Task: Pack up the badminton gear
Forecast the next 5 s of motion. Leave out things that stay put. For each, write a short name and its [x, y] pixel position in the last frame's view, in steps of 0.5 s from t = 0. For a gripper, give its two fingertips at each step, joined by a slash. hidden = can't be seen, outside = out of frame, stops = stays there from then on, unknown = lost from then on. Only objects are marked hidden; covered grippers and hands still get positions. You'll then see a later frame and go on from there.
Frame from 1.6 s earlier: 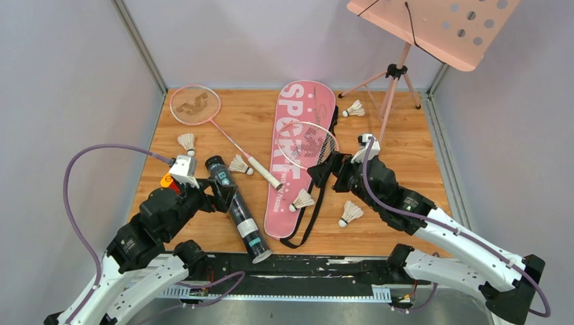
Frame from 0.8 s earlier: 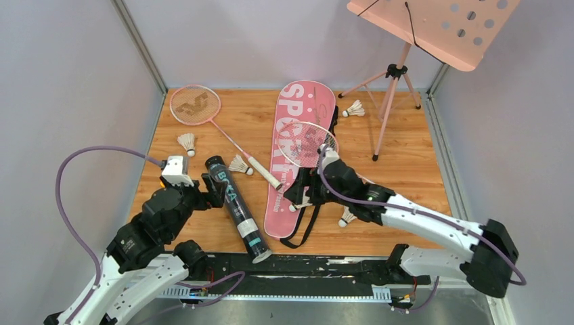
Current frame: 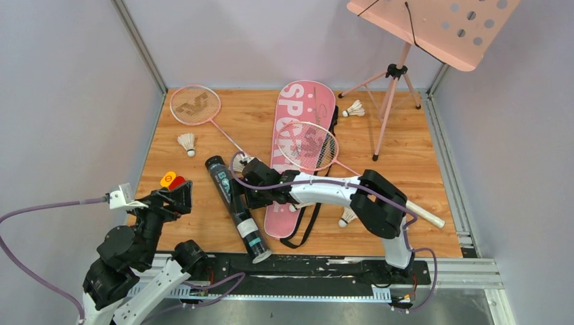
black shuttlecock tube: [238, 209] [241, 210] [244, 209] [252, 201] [257, 194] [253, 194] [246, 190] [251, 191] [265, 196] stops
translucent round tube lid: [213, 160] [214, 160] [216, 156] [226, 136] [234, 120] [239, 118] [257, 123] [283, 148] [304, 186] [306, 191] [312, 189]
robot's left gripper: [167, 186]/[189, 180] [167, 187]/[189, 180] [169, 187]/[191, 181] [210, 183]/[230, 187] [254, 180]/[266, 186] [262, 180]/[269, 185] [241, 173]/[256, 183] [246, 176]/[259, 192] [255, 190]/[260, 211] stops
robot's right gripper: [232, 210]/[252, 205] [232, 216]/[249, 211] [238, 215]/[254, 211] [249, 208]/[260, 203] [256, 214]/[261, 205] [252, 213]/[257, 203] [273, 206]/[287, 197] [305, 194]/[315, 186] [304, 191]/[312, 184] [299, 195]/[300, 194] [306, 195]/[307, 195]

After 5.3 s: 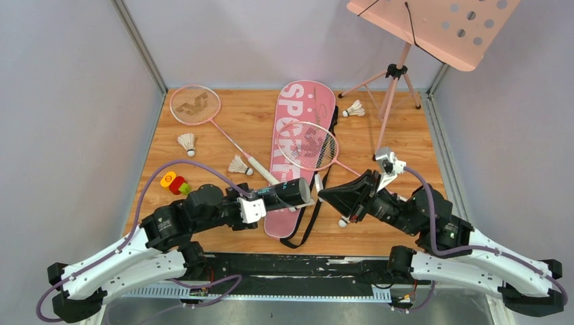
black shuttlecock tube: [265, 198] [249, 193] [245, 192] [248, 194] [248, 195] [249, 195] [252, 196] [260, 197] [261, 197] [264, 200] [265, 199]
translucent round tube lid: [318, 185] hidden hidden [335, 196] stops
white feather shuttlecock: [302, 201] [302, 201] [302, 201] [302, 201] [302, 201] [303, 199] [307, 185] [321, 169] [309, 180] [301, 186] hidden
robot's left gripper: [253, 192]/[258, 213] [243, 188]/[252, 208] [235, 188]/[247, 207] [238, 189]/[249, 209] [239, 190]/[249, 210] [240, 192]/[250, 212] [242, 192]/[251, 212] [248, 194]/[256, 213] [249, 195]/[257, 214] [251, 197]/[258, 217] [255, 193]/[260, 214]
robot's right gripper: [318, 192]/[318, 192] [314, 181]/[315, 181] [328, 188]/[329, 188] [324, 187]/[333, 188] [307, 192]/[316, 190] [305, 198]/[308, 197] [310, 186]/[311, 185] [332, 171]/[333, 170] [317, 181]/[318, 180] [305, 188]/[306, 187] [298, 191]/[298, 191]

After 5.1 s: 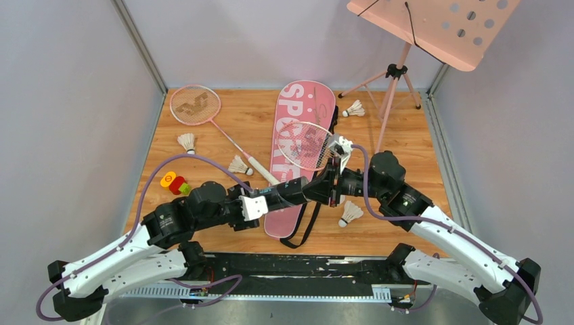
white feather shuttlecock: [351, 214] [351, 214] [351, 214] [351, 214] [351, 214] [351, 214] [351, 214] [351, 214] [350, 214] [348, 211] [345, 195]
robot's right gripper: [297, 192]/[298, 191] [294, 194]/[295, 190] [309, 193]/[314, 185] [320, 192]/[330, 188] [315, 197]/[327, 182] [295, 197]/[307, 184] [300, 195]/[312, 181] [325, 186]/[340, 183] [340, 196]/[357, 199] [344, 201]/[345, 201] [343, 189]/[344, 189]

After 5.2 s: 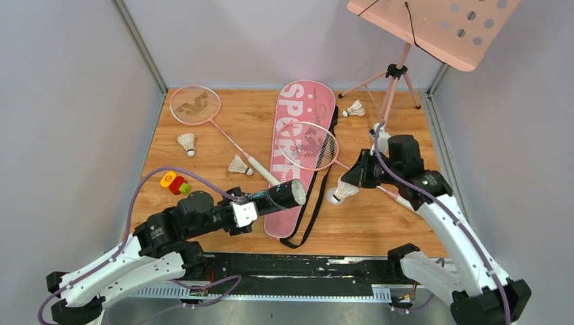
white feather shuttlecock: [344, 190] [333, 176] [319, 173] [301, 180] [296, 182] [292, 184] hidden hidden [294, 187] stops
robot's right gripper: [342, 179]/[343, 179] [339, 166]/[339, 165] [324, 164]/[324, 164] [301, 169]/[301, 169] [296, 179]/[296, 179] [291, 185]/[291, 184] [286, 188]/[286, 188] [286, 188]/[286, 187] [300, 184]/[303, 181] [304, 172]/[316, 166] [337, 127]/[353, 126]

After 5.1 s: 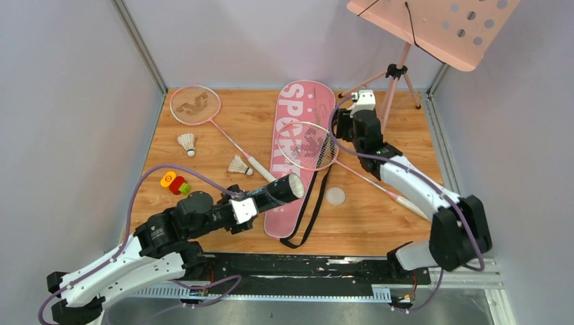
robot's right gripper: [339, 124]/[355, 123] [339, 116]/[352, 107] [346, 119]/[351, 107] [347, 120]/[349, 108] [350, 114]/[350, 108] [347, 117]/[347, 116] [345, 121]/[348, 105] [338, 118]/[346, 106] [347, 115]/[356, 108] [352, 114]/[362, 109] [353, 120]/[358, 118]

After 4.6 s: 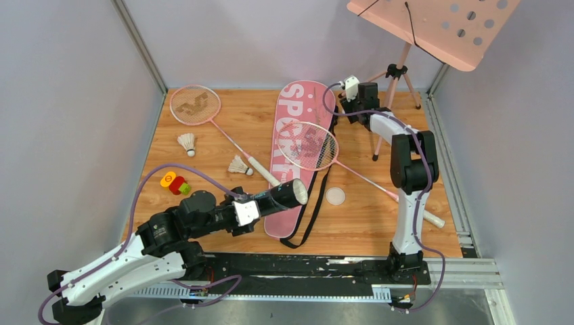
black shuttlecock tube: [263, 201] [263, 202] [265, 201] [265, 192] [262, 181] [259, 188] [257, 197] stops
white feather shuttlecock: hidden hidden hidden [335, 127] [315, 161] [302, 181] [295, 193] [297, 193] [298, 192] [298, 195] [294, 192]
robot's left gripper: [253, 198]/[259, 218] [254, 198]/[260, 219] [254, 198]/[260, 219] [249, 190]/[256, 209] [239, 177]/[248, 195] [235, 182]/[241, 202] [241, 189]/[244, 210] [245, 189]/[248, 210] [244, 187]/[250, 208] [249, 189]/[254, 211] [249, 188]/[255, 210]
robot's right gripper: [353, 114]/[362, 109] [354, 120]/[356, 119] [353, 117]/[354, 117] [334, 142]/[334, 141] [321, 170]/[322, 169] [305, 195]/[305, 194] [300, 204]/[300, 203] [304, 215]/[306, 194] [315, 202]/[326, 179] [303, 190]/[316, 174] [282, 190]/[294, 177]

